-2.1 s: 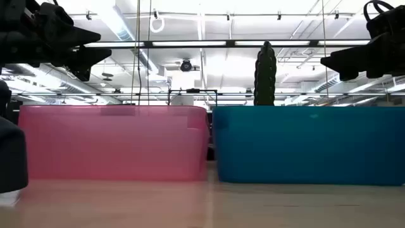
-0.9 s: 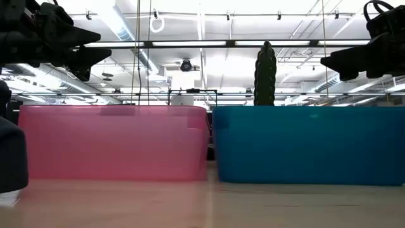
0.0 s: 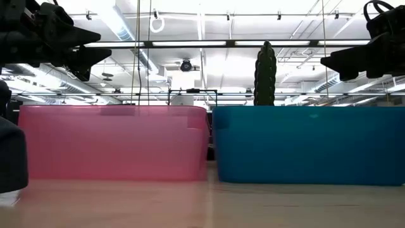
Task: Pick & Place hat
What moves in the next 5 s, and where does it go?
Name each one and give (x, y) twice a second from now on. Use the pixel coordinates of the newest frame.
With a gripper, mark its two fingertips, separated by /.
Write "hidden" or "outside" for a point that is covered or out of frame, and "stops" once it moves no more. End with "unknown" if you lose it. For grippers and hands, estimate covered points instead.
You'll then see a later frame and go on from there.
robot's right gripper: (332, 57)/(323, 61) (332, 56)/(323, 61) (332, 57)/(323, 61) (332, 57)/(323, 61) (332, 56)/(323, 61) (343, 3)/(332, 14) outside outside outside outside outside

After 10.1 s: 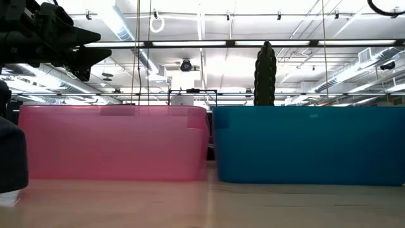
dark flat cap: hidden hidden hidden hidden (329, 37) (300, 69) (285, 108) (303, 138) (318, 163) stops
robot's right gripper: outside outside outside outside (343, 21)/(343, 21) (294, 57)/(294, 57) (298, 83)/(298, 83) (304, 92)/(303, 93) (309, 95)/(302, 97) (335, 79)/(318, 84) (309, 47)/(302, 53)

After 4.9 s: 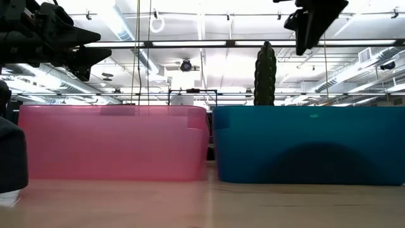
dark flat cap: hidden hidden hidden hidden hidden hidden hidden (342, 61) (342, 54) (332, 60) (313, 91)
robot's right gripper: (311, 48)/(302, 54) (310, 68)/(303, 71) (307, 102)/(303, 103) (323, 132)/(319, 132) (325, 141)/(322, 141) (341, 138)/(341, 138) (334, 81)/(334, 81) (339, 48)/(339, 48) (336, 31)/(336, 31) (326, 46)/(326, 46) (306, 62)/(306, 62)

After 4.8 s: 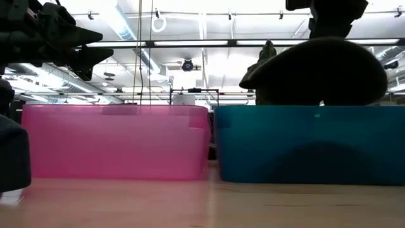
dark flat cap: (320, 163) (320, 163) (317, 163) (321, 164) (325, 164) (328, 164) (331, 164) stops
dark flat cap: (316, 76) (307, 113) (297, 106) (289, 117) (282, 129) hidden hidden hidden hidden hidden hidden
robot's right gripper: (311, 59)/(311, 59) (301, 86)/(301, 86) (289, 79)/(289, 79) (282, 90)/(282, 90) (276, 99)/(276, 99) (283, 117)/(283, 118) (292, 109)/(287, 118) (248, 78)/(247, 87) (219, 78)/(222, 84) (211, 108)/(215, 111) (209, 130)/(213, 132)

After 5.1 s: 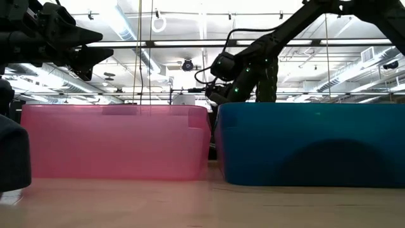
dark flat cap: (213, 151) (213, 151) (213, 137) (214, 123) (236, 95) (264, 62) (288, 46) (295, 94) (298, 123) (293, 122) (288, 122)
robot's right gripper: (210, 131)/(214, 133) (214, 133)/(217, 135) (215, 143)/(215, 143) (212, 112)/(212, 112) (229, 74)/(229, 74) (261, 45)/(261, 45) (291, 21)/(291, 21) (305, 59)/(305, 59) (308, 116)/(307, 116) (312, 119)/(305, 122) (260, 45)/(252, 55)

